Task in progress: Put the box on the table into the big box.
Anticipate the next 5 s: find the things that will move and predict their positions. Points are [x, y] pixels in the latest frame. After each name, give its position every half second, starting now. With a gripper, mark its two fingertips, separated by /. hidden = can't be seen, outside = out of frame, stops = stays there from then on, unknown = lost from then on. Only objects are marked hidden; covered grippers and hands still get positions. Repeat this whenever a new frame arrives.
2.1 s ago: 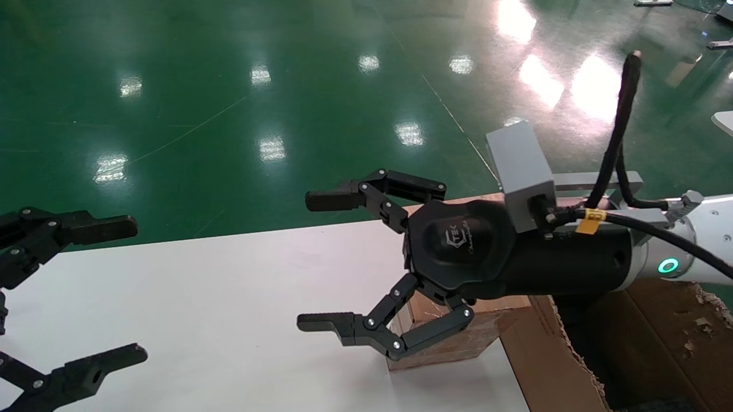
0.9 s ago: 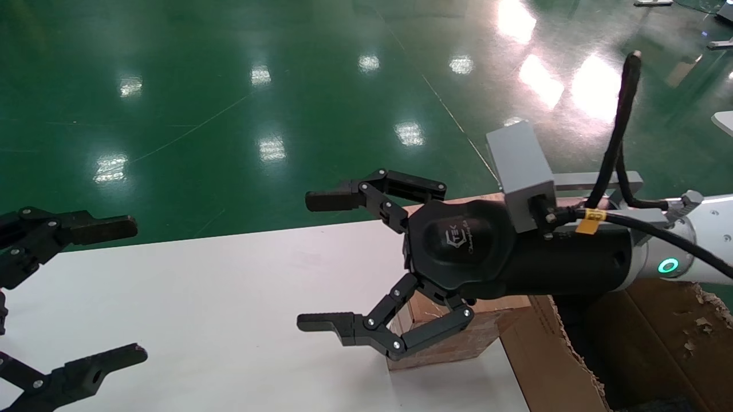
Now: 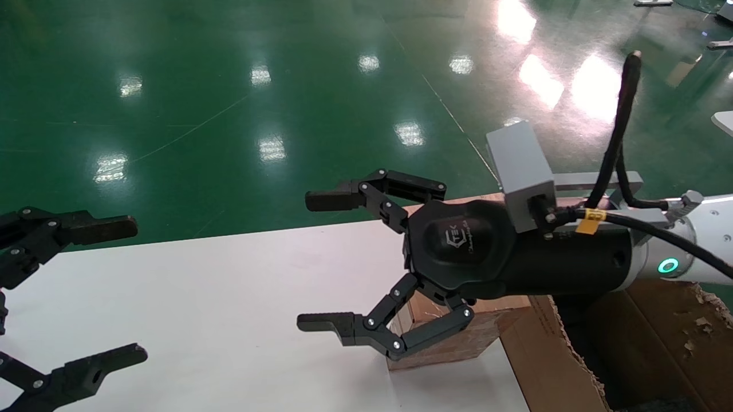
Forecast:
robot's left gripper: [64, 349]/[61, 236] [67, 345]/[64, 238] [80, 326]/[76, 248] [91, 298]/[89, 267] [92, 285]/[91, 278] stops
robot's right gripper: [302, 318]/[306, 222] [346, 331]/[343, 247] [400, 309]/[396, 244] [424, 300]/[420, 240] [432, 314]/[425, 254] [465, 337]/[452, 278] [475, 337]/[459, 280] [488, 338]/[470, 284] [485, 329]/[465, 278] [481, 315]/[459, 266] [481, 313]/[459, 264]

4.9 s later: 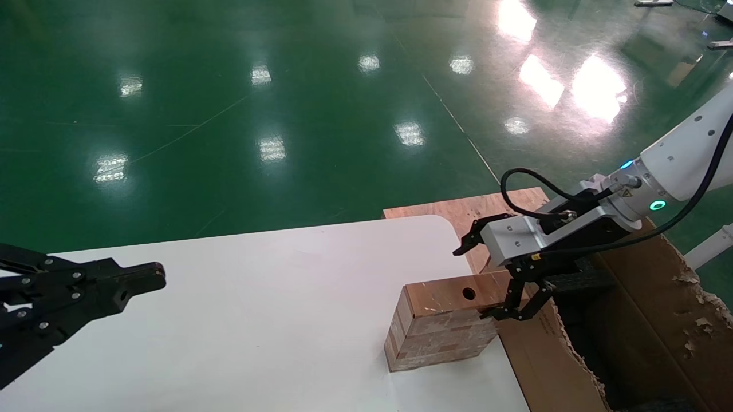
small brown cardboard box: [448, 319] [449, 322] [447, 319] [444, 308] [470, 235] [504, 147] [604, 152] [667, 166] [697, 225] [722, 295] [715, 295]
robot's right gripper: [480, 312]/[458, 263] [481, 316]/[459, 267] [479, 315]/[459, 271] [473, 309]/[460, 280] [471, 277]/[463, 257] [538, 160]/[535, 137] [663, 139]/[671, 117] outside outside outside outside

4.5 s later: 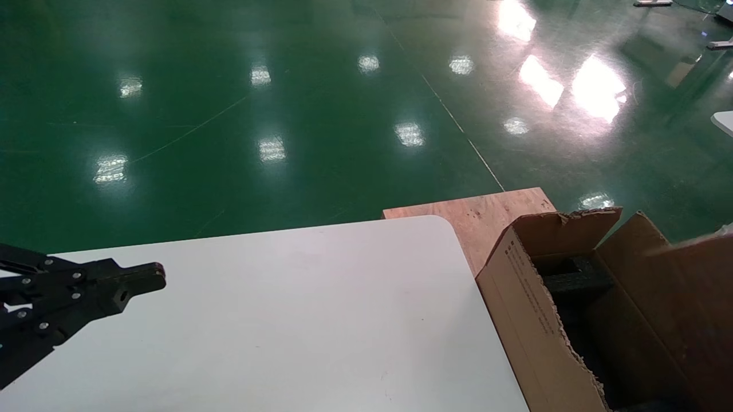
small brown cardboard box: [722, 295] [715, 295] [709, 295] [698, 295] [675, 295] [684, 303] [690, 313] [681, 324] [677, 329] [670, 335] [666, 340]
robot's right gripper: outside outside outside outside [709, 298]/[723, 292] [712, 304]/[725, 298] outside [730, 324]/outside [710, 325]/[723, 320] [697, 332]/[709, 328] [690, 340]/[703, 336]

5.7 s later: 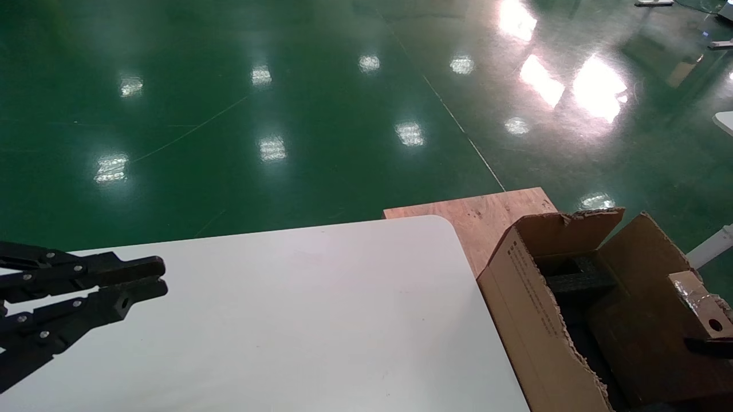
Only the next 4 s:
small brown cardboard box: [668, 344] [644, 332] [620, 355] stops
robot's left gripper: [91, 286]/[91, 277] [89, 302]/[87, 263] [77, 329]/[73, 245] [65, 345]/[62, 236] stops
robot's right gripper: [691, 346]/[704, 341] [689, 347]/[709, 340] [682, 343]/[714, 331] [642, 277]/[672, 253] [593, 208]/[617, 173] [576, 193]/[599, 155] [501, 196]/[519, 155] [423, 215]/[436, 166] [365, 243]/[375, 183]

